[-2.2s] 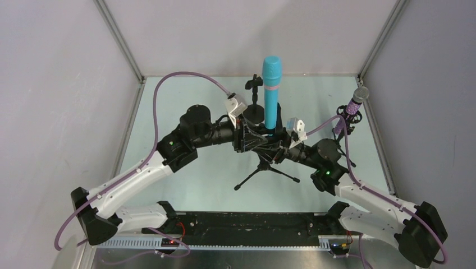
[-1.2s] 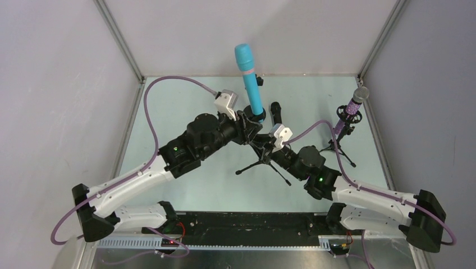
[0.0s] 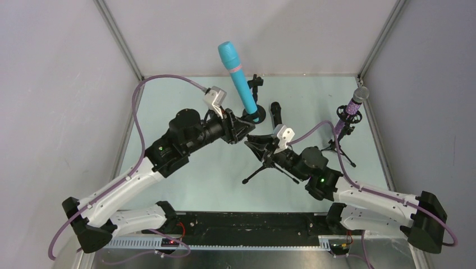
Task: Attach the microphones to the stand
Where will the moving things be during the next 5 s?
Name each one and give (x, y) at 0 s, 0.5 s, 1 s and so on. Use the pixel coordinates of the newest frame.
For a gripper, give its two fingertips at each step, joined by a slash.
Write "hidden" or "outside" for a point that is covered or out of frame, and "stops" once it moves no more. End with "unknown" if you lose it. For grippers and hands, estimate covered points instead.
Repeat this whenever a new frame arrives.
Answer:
blue microphone: (239, 80) (240, 78) (248, 75) (244, 73) (232, 73) (218, 72) (196, 68) (178, 72) (179, 73) stops
black tripod stand: (265, 154) (265, 152) (259, 149) (247, 145) (235, 142) (223, 139) (207, 133) (196, 135) stops
robot's left gripper: (246, 119)/(253, 123) (246, 118)/(253, 121) (252, 119)/(257, 124) (243, 110)/(250, 115) (233, 110)/(240, 114) (213, 107)/(222, 109) (195, 103)/(204, 104) (180, 108)/(188, 108) (180, 107)/(188, 107) (180, 108)/(193, 108) (173, 107)/(195, 106)
robot's right gripper: (245, 141)/(249, 136) (246, 138)/(250, 134) (249, 141)/(251, 136) (247, 150)/(258, 129) (249, 150)/(261, 130) (252, 149)/(264, 130) stops

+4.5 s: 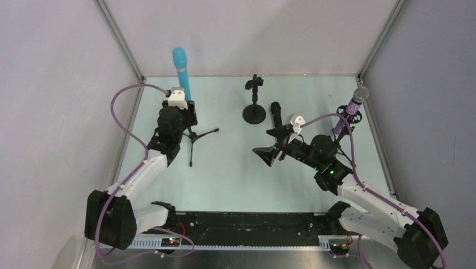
robot's left gripper: (179, 109)/(194, 109) (172, 106)/(194, 106) (169, 94)/(192, 95) (192, 96)/(211, 105) (199, 113)/(216, 122) (202, 126)/(218, 134) (208, 121)/(223, 133) (225, 93)/(242, 109) (240, 75)/(258, 87) (247, 77)/(263, 89) (249, 81)/(259, 90)
robot's right gripper: (253, 148)/(266, 131) (254, 148)/(266, 131) (253, 147)/(265, 131) (253, 139)/(267, 128) (258, 118)/(273, 110) (263, 103)/(279, 95) (264, 100)/(280, 93) (266, 114)/(281, 110) (275, 127)/(290, 122) (278, 133)/(294, 129) (279, 132)/(294, 128)

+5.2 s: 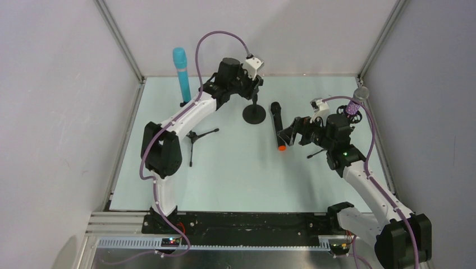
black round-base stand: (254, 103) (257, 103) (251, 109) (253, 121) (251, 135) (250, 140) (249, 142) (250, 143) (252, 146) stops
robot's left gripper: (251, 84)/(259, 90) (257, 89)/(257, 89) (252, 94)/(253, 95) (253, 108)/(254, 109) (251, 121)/(252, 122) (245, 120)/(256, 128) (247, 125)/(257, 134) (250, 129)/(259, 139) (252, 132)/(261, 142) (264, 133)/(272, 144) (264, 129)/(273, 142)
robot's right gripper: (279, 132)/(294, 128) (279, 131)/(295, 127) (279, 132)/(294, 128) (279, 134)/(294, 131) (279, 135)/(294, 132) (277, 135)/(292, 132) (265, 140)/(277, 136) (262, 122)/(265, 121) (256, 118)/(258, 117) (249, 120)/(251, 119) (251, 119)/(255, 117)

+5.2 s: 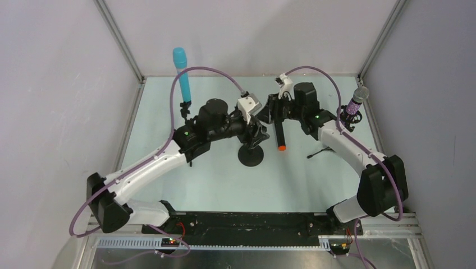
robot's left gripper: (259, 121)/(269, 135) (242, 118)/(253, 125) (250, 121)/(260, 126) (246, 122)/(256, 128) (244, 126)/(256, 131) (246, 130)/(256, 135) (234, 126)/(248, 133) (220, 121)/(238, 131) stops
robot's right gripper: (256, 117)/(261, 115) (265, 117)/(272, 115) (270, 126)/(277, 125) (271, 126)/(278, 125) (271, 126)/(278, 125) (273, 125)/(281, 124) (273, 128)/(283, 128) (273, 126)/(285, 125) (272, 126)/(284, 124) (277, 127)/(284, 125) (276, 127)/(283, 125)

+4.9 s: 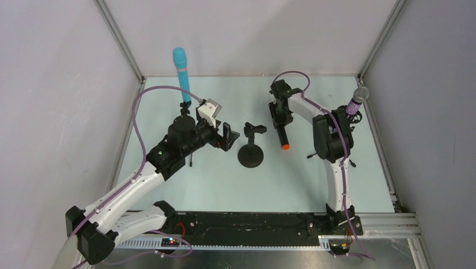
black microphone with orange end: (280, 125) (280, 115) (288, 97) (295, 99) (299, 103) (294, 104) (289, 103) (286, 101) (283, 100) (280, 100) (278, 100)
robot's left gripper: (222, 123)/(239, 134) (220, 123)/(237, 134) (221, 125)/(238, 136) (222, 129)/(239, 139) (222, 134)/(238, 143) (228, 129)/(244, 140) (243, 124)/(253, 144) (243, 119)/(251, 139) (245, 119)/(250, 138) (251, 115)/(254, 135) (253, 117)/(255, 138)
robot's right gripper: (276, 127)/(283, 125) (276, 117)/(283, 115) (282, 98)/(290, 96) (288, 104)/(295, 100) (290, 107)/(297, 103) (285, 108)/(292, 104) (281, 106)/(288, 101) (279, 105)/(285, 100) (276, 104)/(282, 99) (273, 104)/(278, 100) (271, 104)/(276, 99)

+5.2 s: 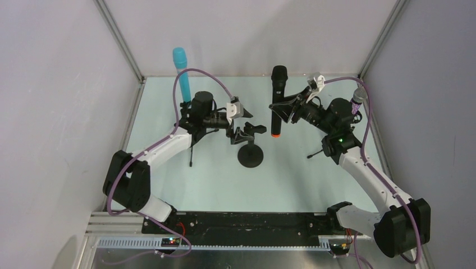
black microphone with orange end: (278, 100) (275, 103) (269, 115) (269, 113) (267, 114) (267, 116) (268, 118) stops
robot's left gripper: (253, 118)/(255, 138) (254, 127)/(254, 130) (254, 126)/(254, 130) (254, 125)/(254, 131) (254, 125)/(254, 131) (253, 125)/(254, 131) (252, 121)/(254, 141) (253, 118)/(255, 139) (255, 121)/(256, 134) stops
robot's right gripper: (271, 104)/(276, 99) (268, 106)/(273, 101) (263, 119)/(268, 113) (263, 118)/(268, 111) (260, 118)/(266, 111) (261, 122)/(267, 115) stops

